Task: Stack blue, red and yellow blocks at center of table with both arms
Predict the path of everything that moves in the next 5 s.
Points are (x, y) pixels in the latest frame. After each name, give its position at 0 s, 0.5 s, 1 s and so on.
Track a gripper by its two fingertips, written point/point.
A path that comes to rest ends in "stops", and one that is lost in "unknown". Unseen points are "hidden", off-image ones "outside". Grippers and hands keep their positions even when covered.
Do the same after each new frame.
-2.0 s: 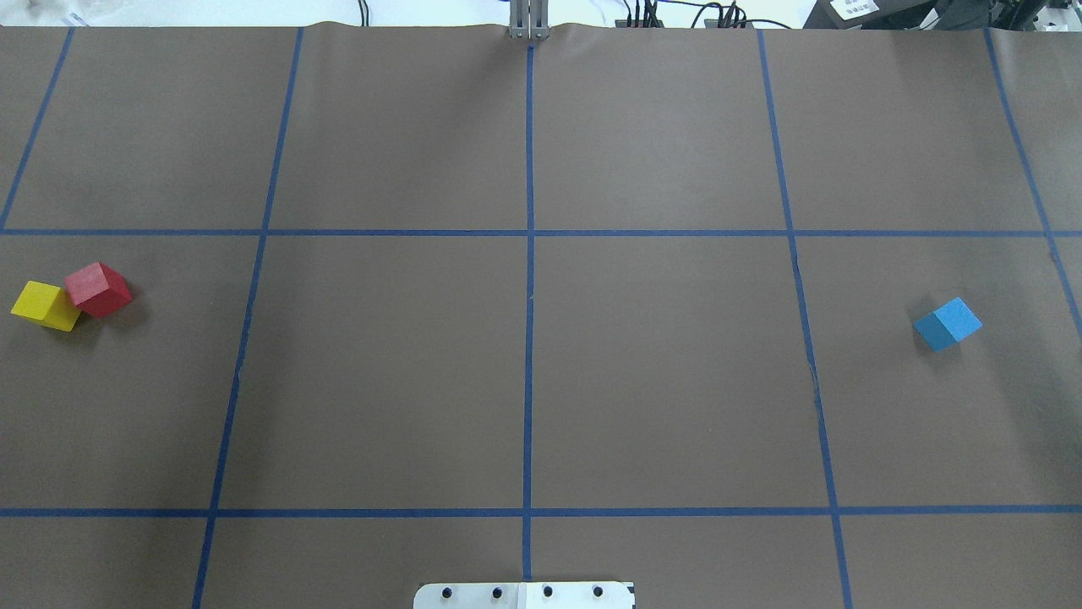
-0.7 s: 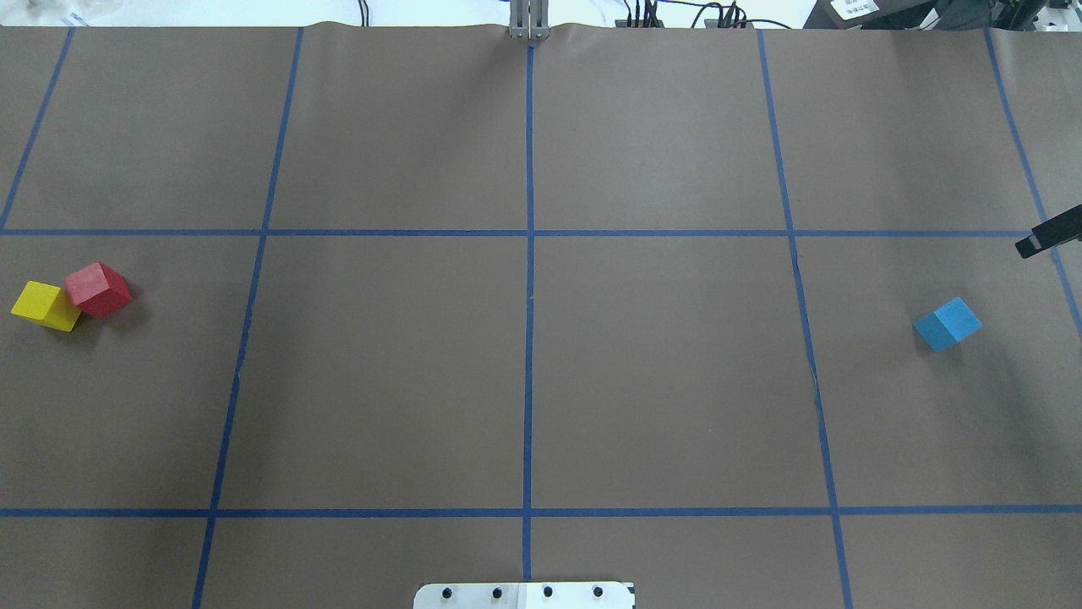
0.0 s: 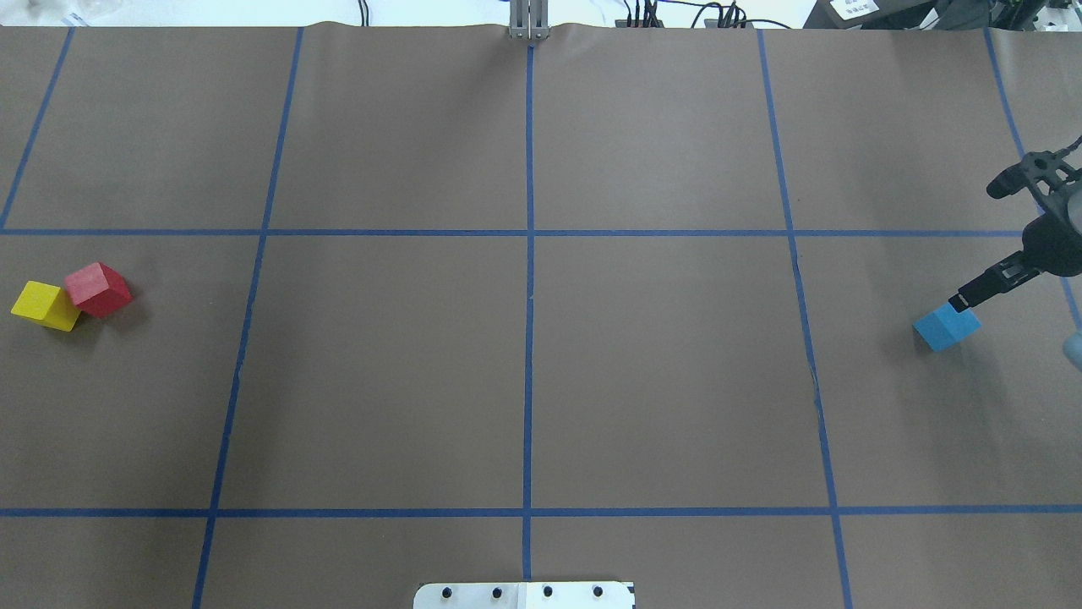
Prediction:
blue block: (948, 325) (948, 325) (948, 320) (939, 295) (882, 240) (641, 222) (566, 260) (539, 277) (529, 287) stops
robot's right gripper: (954, 306)/(999, 283) (933, 325)/(977, 300) (919, 327)/(960, 301) (917, 287)/(943, 273) (824, 213)/(858, 202) (625, 205)/(662, 204) (543, 243)/(578, 246) (518, 261)/(553, 263) (512, 275)/(547, 276) (504, 278)/(551, 279) (523, 234)/(586, 237)

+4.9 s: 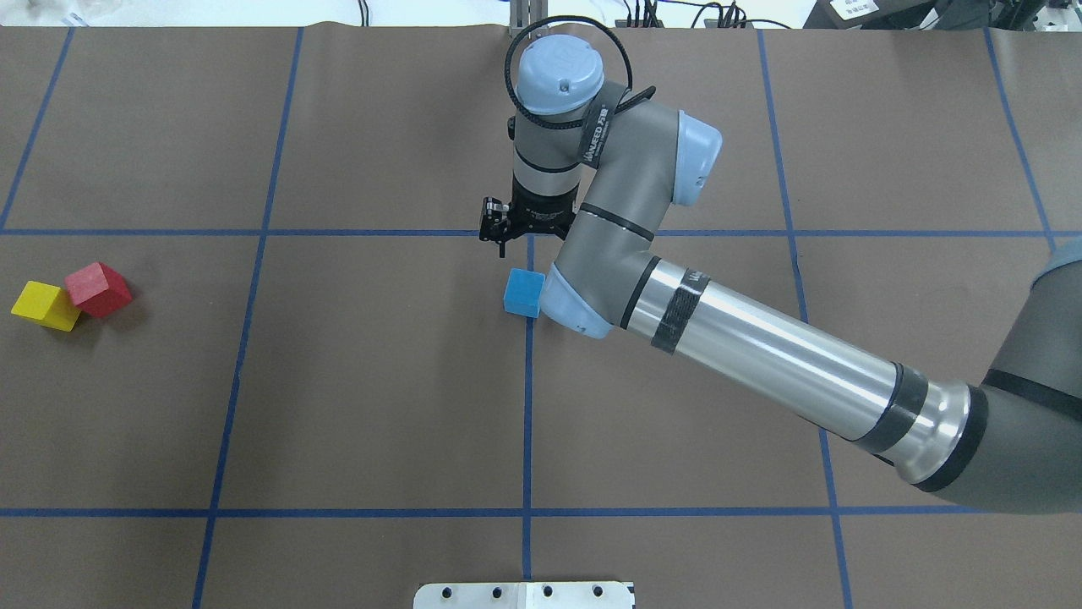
red block: (100, 289) (100, 289) (100, 289) (100, 289) (100, 289) (100, 291) (101, 292) (103, 293) (102, 293) (97, 287) (170, 271)
robot's left gripper: outside outside outside/(64, 235) (52, 283)/(117, 262) (58, 309)/(122, 289) (68, 308)/(132, 289) (73, 305)/(137, 287) (78, 304)/(137, 287) (72, 297)/(127, 284) (78, 291)/(115, 282) (62, 260)/(101, 252)
robot's right gripper: (508, 249)/(570, 252) (607, 197)/(670, 198) (682, 181)/(744, 175) (693, 178)/(755, 171) (693, 177)/(756, 170) (692, 175)/(754, 169) (689, 174)/(752, 168) (688, 175)/(751, 168) stops

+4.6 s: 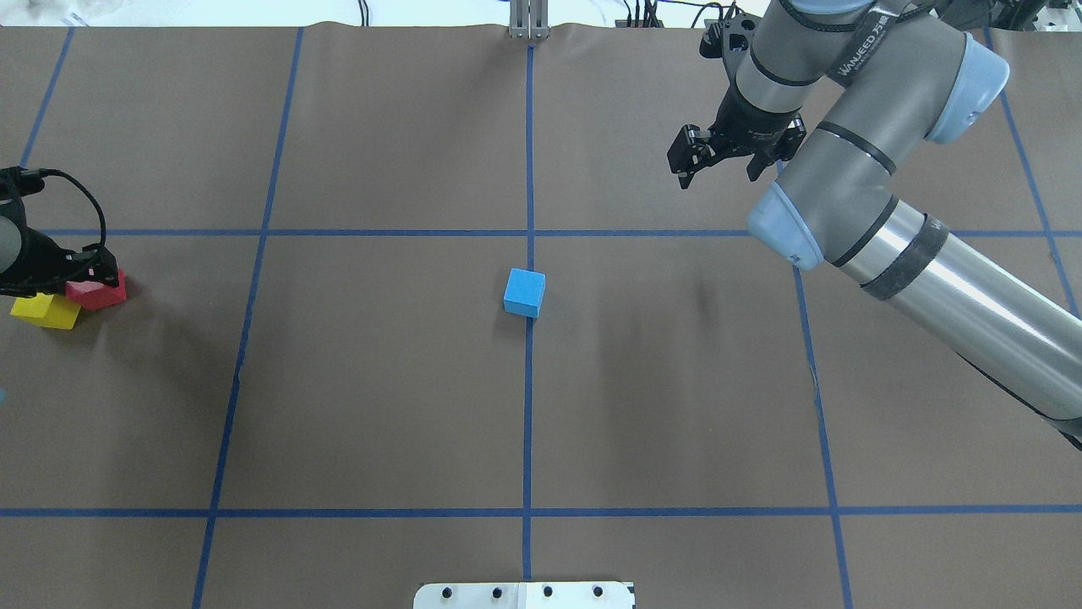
red block: (96, 286) (190, 267) (284, 248) (394, 240) (512, 245) (525, 256) (527, 263) stops
robot's left gripper: (75, 287)/(113, 279) (62, 251)/(103, 243) (201, 211)/(248, 210) (394, 245)/(437, 252) (497, 236)/(535, 245) (508, 247)/(545, 257) (511, 257)/(547, 267) (510, 259)/(546, 268) (507, 263)/(543, 272) (505, 264)/(541, 273) (490, 263)/(547, 275)
robot's right gripper: (685, 182)/(747, 175) (687, 180)/(750, 173) (773, 150)/(836, 142) (943, 130)/(1008, 125) (1044, 158)/outside (1066, 178)/outside stops

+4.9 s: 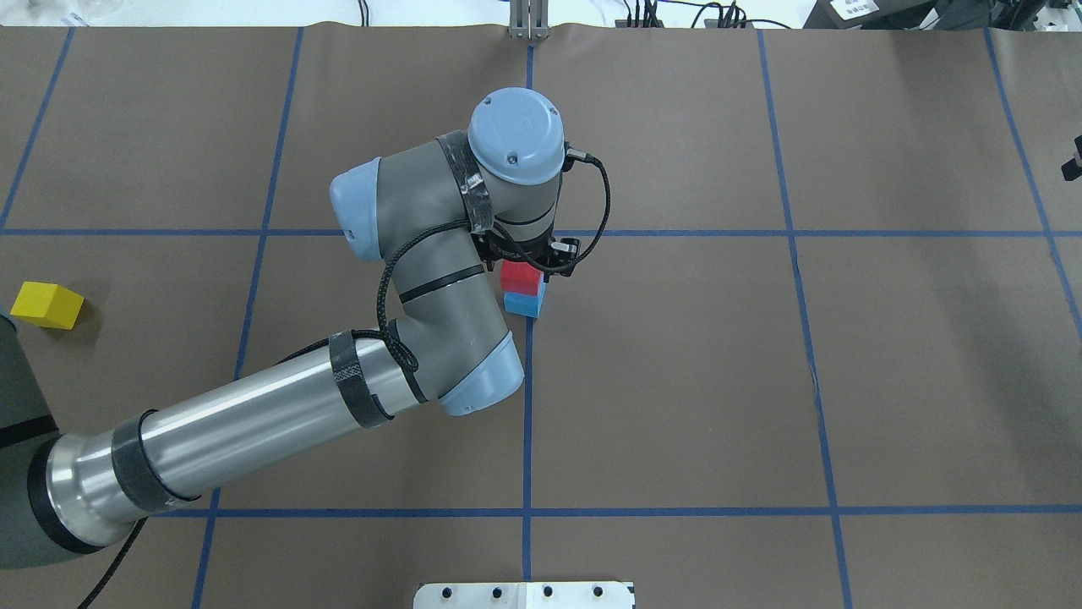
robot's left gripper: (496, 264)/(543, 275) (472, 256)/(539, 269) (326, 190)/(399, 208) (79, 169)/(152, 192) outside/(56, 228) outside/(44, 244) outside/(48, 255) (17, 264)/(80, 273) (12, 274)/(73, 283) (8, 283)/(70, 292) (12, 292)/(72, 300)

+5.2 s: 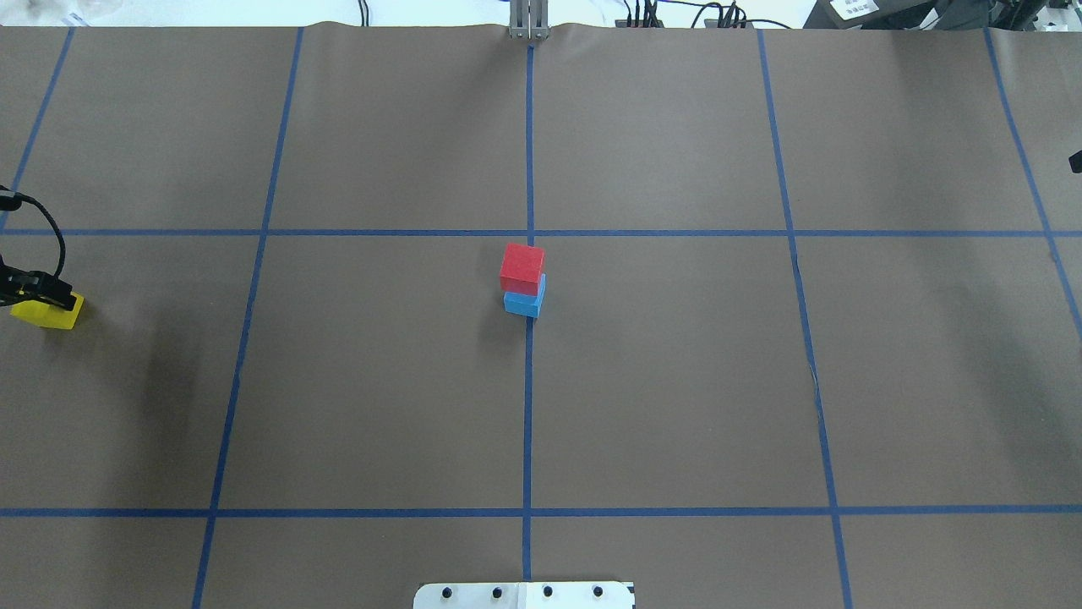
yellow block: (46, 306) (52, 303) (110, 248) (229, 227) (364, 219) (472, 218) (498, 239) (517, 249) (520, 255) stops
robot's left gripper: (13, 295)/(72, 303) (36, 297)/(71, 302) (86, 245)/(125, 251) (227, 191)/(269, 198) (386, 198)/(428, 204) (461, 215)/(501, 222) (489, 239)/(528, 245) (502, 245)/(540, 250) (504, 251)/(542, 257) (505, 252)/(543, 257) (495, 249)/(551, 257)
robot's right gripper: (1076, 167)/outside (1080, 165)/outside outside outside outside stops

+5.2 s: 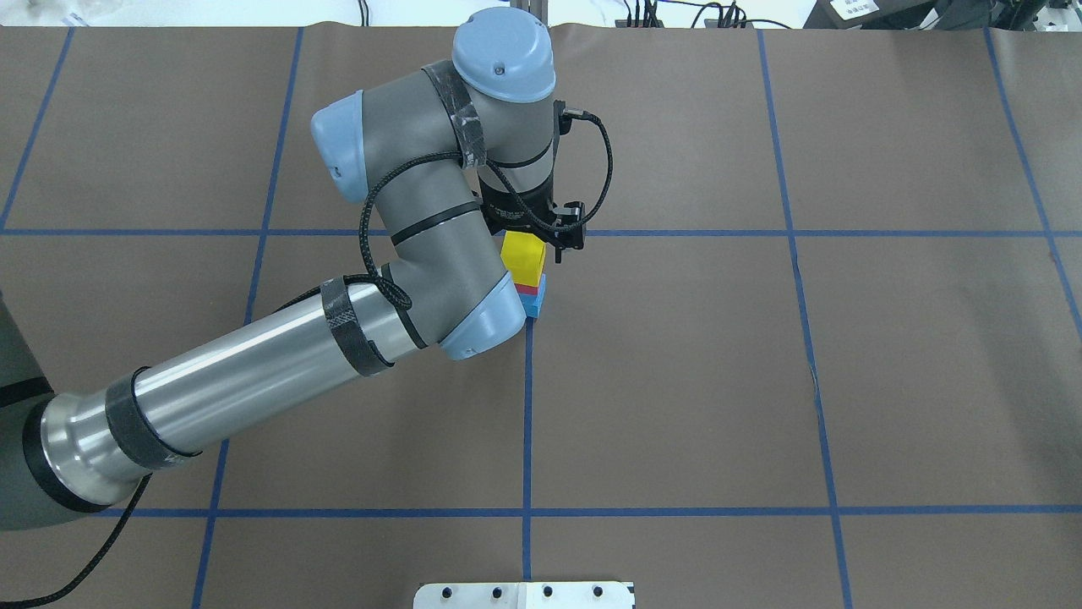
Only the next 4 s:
robot's left gripper: (492, 247)/(556, 256) (474, 213)/(545, 222) (261, 219)/(338, 231) outside outside outside outside stops

